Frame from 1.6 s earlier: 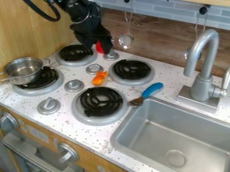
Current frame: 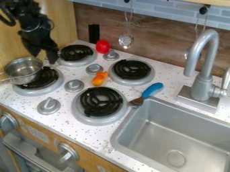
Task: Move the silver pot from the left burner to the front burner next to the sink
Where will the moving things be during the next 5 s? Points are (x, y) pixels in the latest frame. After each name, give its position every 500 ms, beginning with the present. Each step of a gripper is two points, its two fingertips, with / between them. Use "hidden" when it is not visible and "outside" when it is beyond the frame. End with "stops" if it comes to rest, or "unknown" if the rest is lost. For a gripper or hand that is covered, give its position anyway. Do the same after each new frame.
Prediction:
silver pot: (24, 71) (24, 71) (24, 71) (26, 71) (26, 71) (26, 71) (26, 71) (25, 73) (23, 74) (42, 75) (78, 82)
black robot gripper: (35, 57)/(52, 64) (34, 65)/(51, 73) (33, 73)/(50, 81) (34, 69)/(43, 74) (33, 62)/(37, 61) (30, 67)/(43, 72) (33, 73)/(50, 80) (35, 75)/(47, 80) (37, 78)/(41, 80) (55, 81)/(59, 83) (91, 91)/(95, 93)

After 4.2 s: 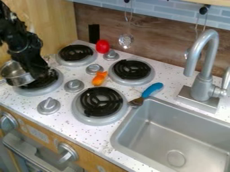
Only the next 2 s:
silver pot: (19, 73) (57, 77) (92, 86) (104, 92) (98, 96)
black robot gripper: (33, 76)/(38, 79) (70, 84)/(74, 86) (104, 97)/(108, 99) (115, 105)/(119, 107) (109, 105)/(114, 107)

